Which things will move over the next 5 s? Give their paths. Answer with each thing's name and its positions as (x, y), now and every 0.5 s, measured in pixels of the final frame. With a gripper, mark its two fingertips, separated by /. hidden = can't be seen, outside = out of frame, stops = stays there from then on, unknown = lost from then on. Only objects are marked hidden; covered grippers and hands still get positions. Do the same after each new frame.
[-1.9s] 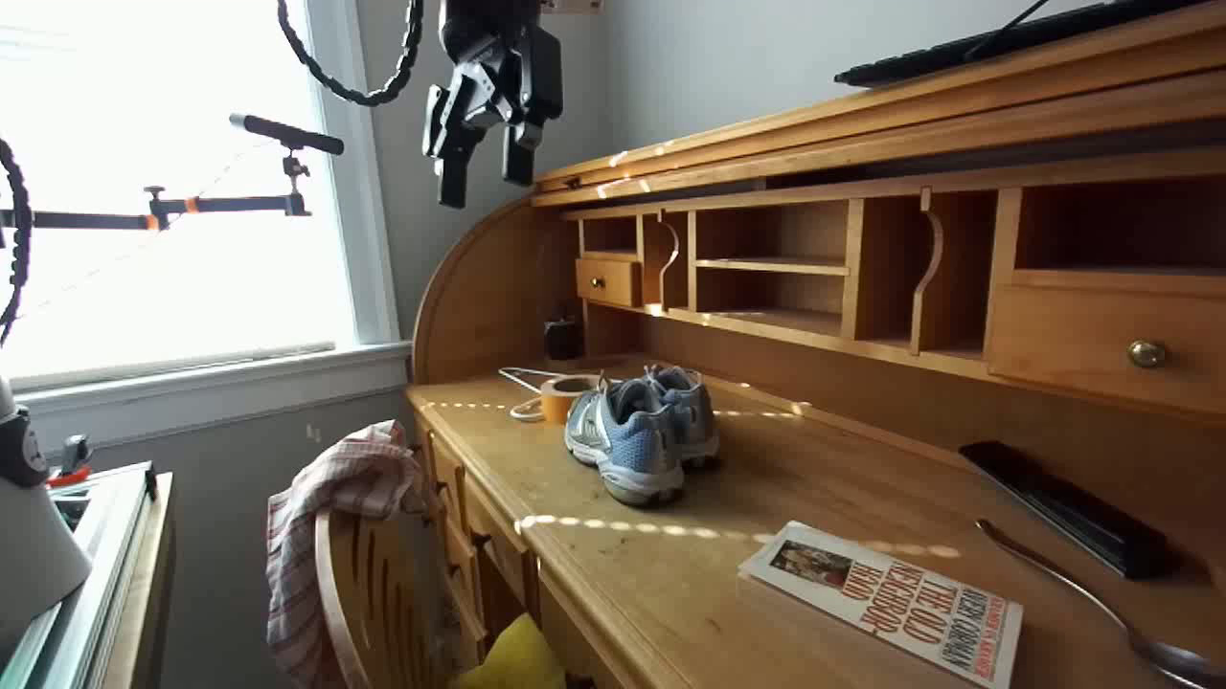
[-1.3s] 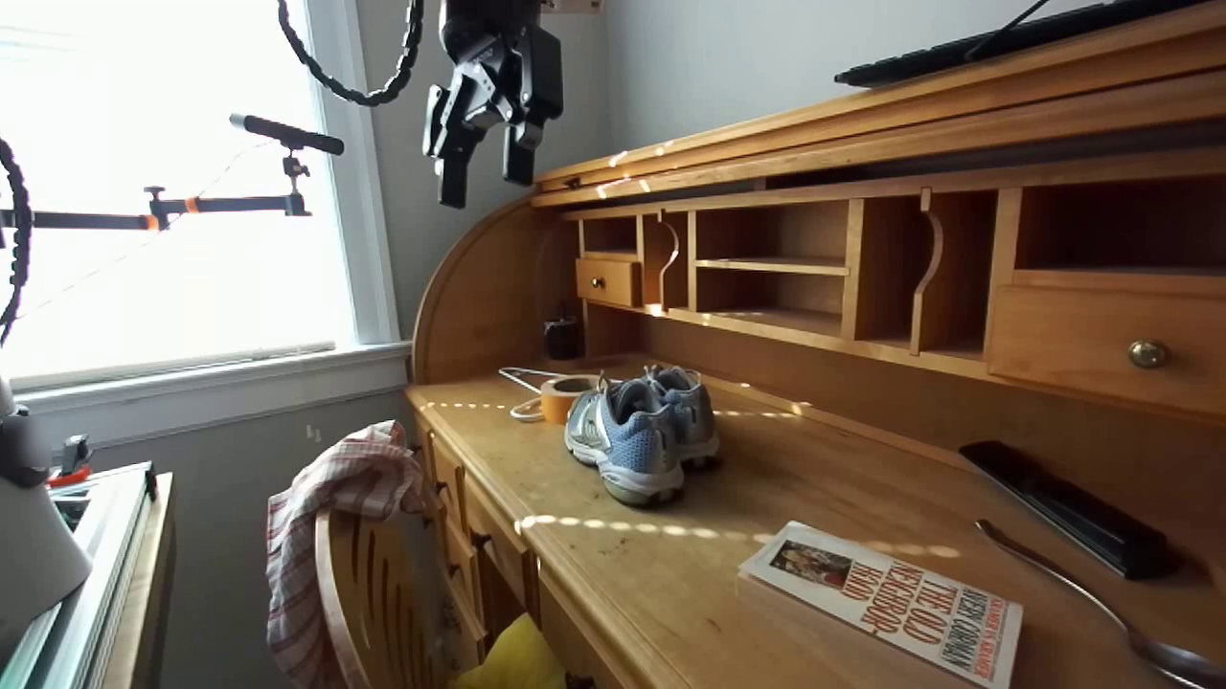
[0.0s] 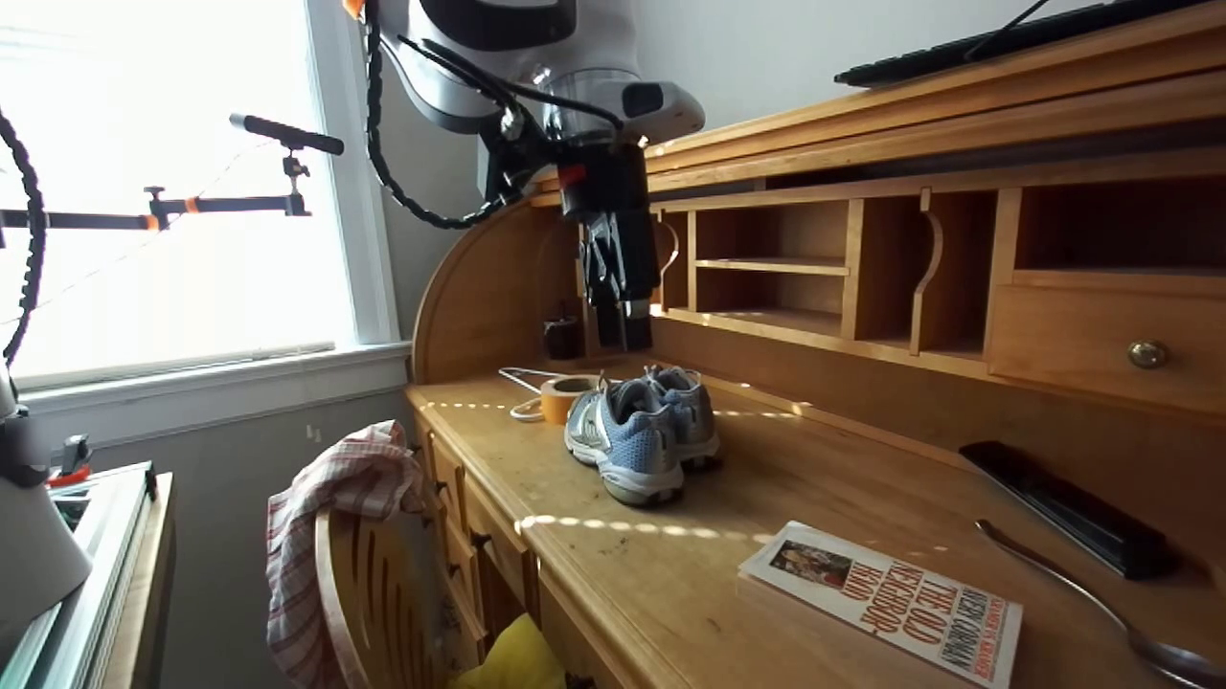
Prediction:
blue and gray sneaker: (623, 442) (623, 442) (623, 442) (623, 442) (623, 442) (623, 442) (623, 442) (623, 442) (626, 442) (637, 442) (654, 439)
gripper: (642, 351)/(613, 348) (656, 349)/(631, 345) (656, 400)/(650, 376) (645, 404)/(651, 374) (642, 408)/(657, 377) (635, 410)/(654, 380) (646, 419)/(666, 388) (652, 434)/(673, 402) (656, 448)/(671, 423) (675, 435)/(682, 423) (692, 426)/(696, 418)

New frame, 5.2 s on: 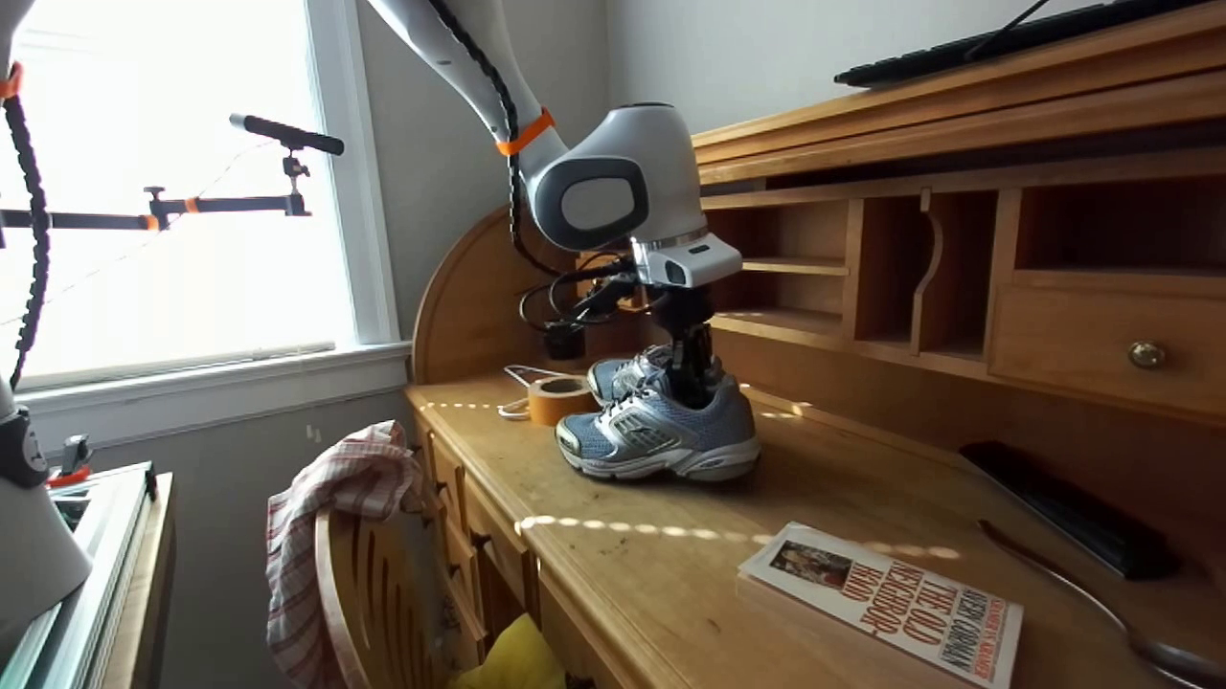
blue and gray sneaker: (661, 436) (631, 439) (601, 442) (572, 443) (567, 435) stops
blue and gray sneaker: (659, 392) (612, 398) (565, 404) (520, 410) (507, 410) (504, 408) (502, 411) (502, 397) (508, 411) stops
gripper: (701, 418)/(704, 410) (693, 412)/(692, 405) (646, 430)/(642, 424) (612, 425)/(605, 421) (596, 414)/(588, 411) (594, 408)/(586, 405) (593, 404)/(568, 392) (601, 378)/(567, 362) (607, 359)/(582, 348) (639, 314)/(605, 305) (720, 295)/(682, 300)

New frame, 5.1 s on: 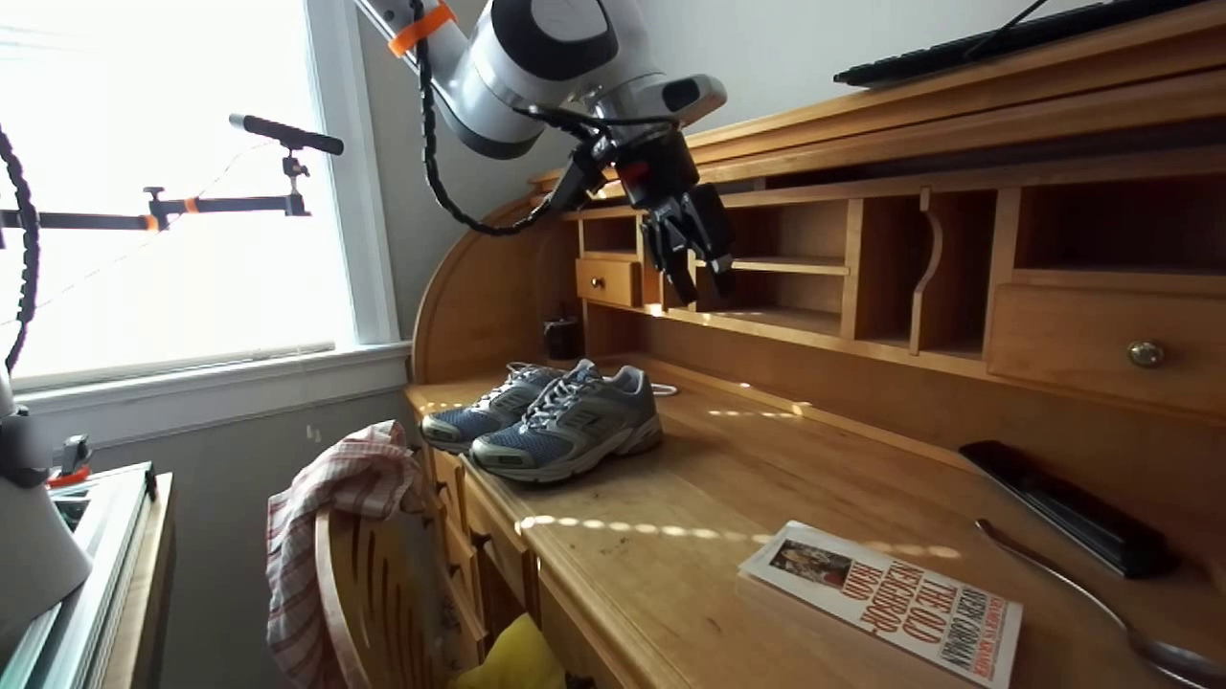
white paperback book: (881, 605) (881, 605) (881, 605) (881, 605) (881, 605) (881, 605) (882, 605) (889, 606) (890, 620) (891, 634) (889, 642)
gripper: (731, 296)/(693, 304) (779, 347)/(736, 357) (825, 424)/(763, 422) (846, 479)/(781, 460) (854, 513)/(794, 485) (864, 543)/(806, 509) (866, 566)/(815, 525) (875, 583)/(838, 548) (853, 577)/(846, 569) (822, 590)/(815, 581) (798, 593)/(775, 557)

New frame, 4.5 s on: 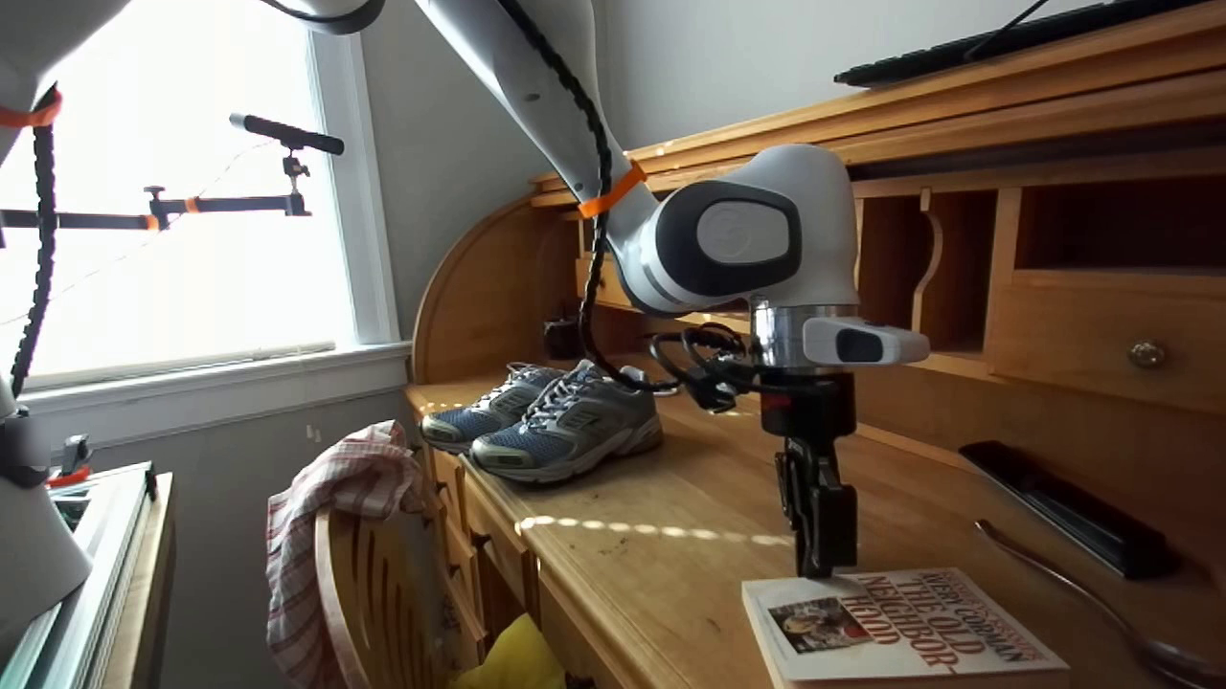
white paperback book: (891, 635) (888, 643) (887, 647) (887, 647) (887, 647) (886, 647) (876, 649) (847, 653) (825, 655) (814, 657) (796, 659)
gripper: (822, 592)/(813, 580) (793, 590)/(770, 553) (793, 524)/(769, 494) (857, 544)/(846, 533) (846, 606)/(845, 605) (808, 652)/(807, 651) (792, 672)/(792, 671) (743, 672)/(743, 671) (724, 674)/(724, 673) (715, 674)/(715, 673) (691, 683)/(691, 682)

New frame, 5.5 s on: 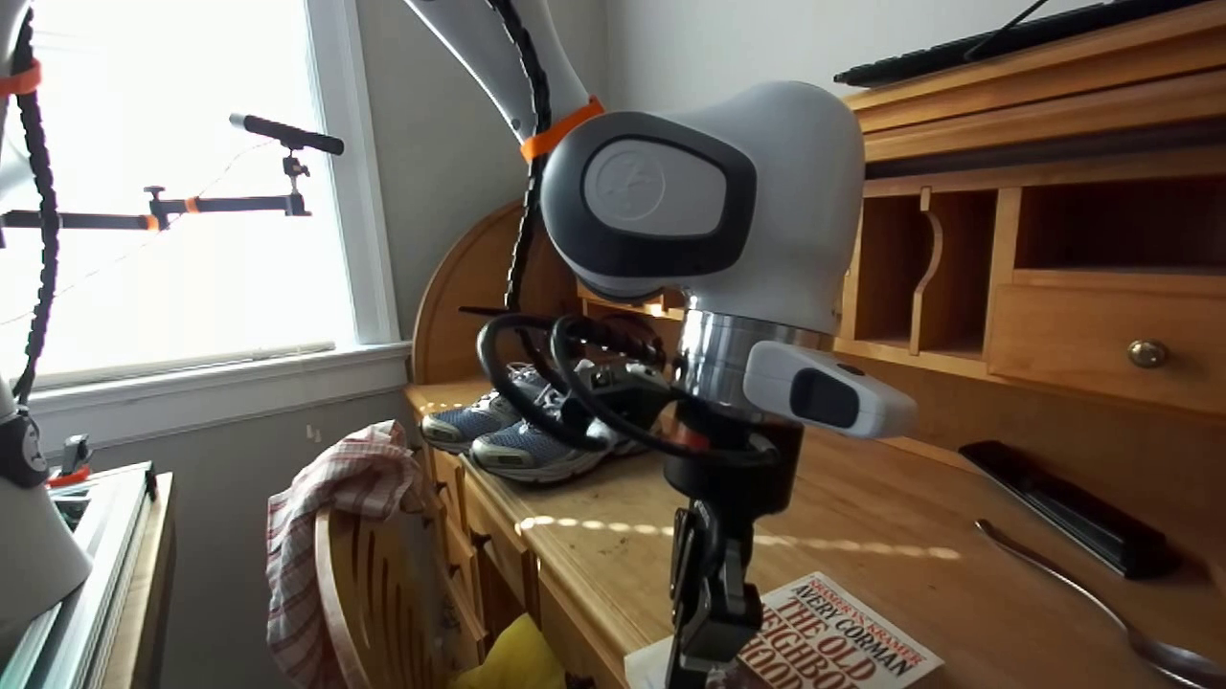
gripper: outside outside (708, 649)/(693, 605) (659, 592)/(633, 547) (613, 616)/(576, 586) (644, 636)/(581, 626) (659, 651)/(592, 657) (653, 663)/(597, 673) (676, 664)/(619, 679) (698, 677)/outside outside

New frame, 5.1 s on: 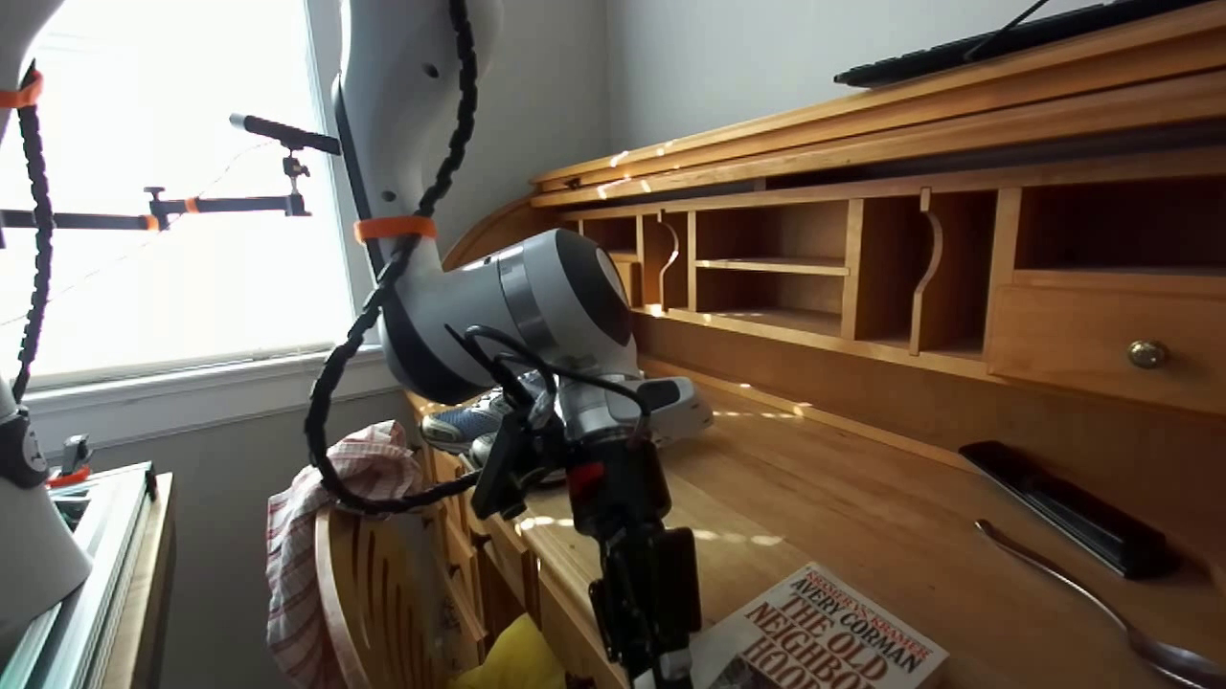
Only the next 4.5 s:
white paperback book: (793, 656) (776, 618) (759, 580) (748, 551) (760, 563) (760, 580) (760, 580) (760, 580) (753, 586) (736, 601)
gripper: outside outside (659, 593)/(648, 598) (665, 517)/(653, 525) (675, 484)/(663, 494) (681, 491)/(664, 503) (725, 507)/(686, 506) (744, 549)/(719, 529) (718, 585)/(716, 583) (698, 609)/(698, 609)

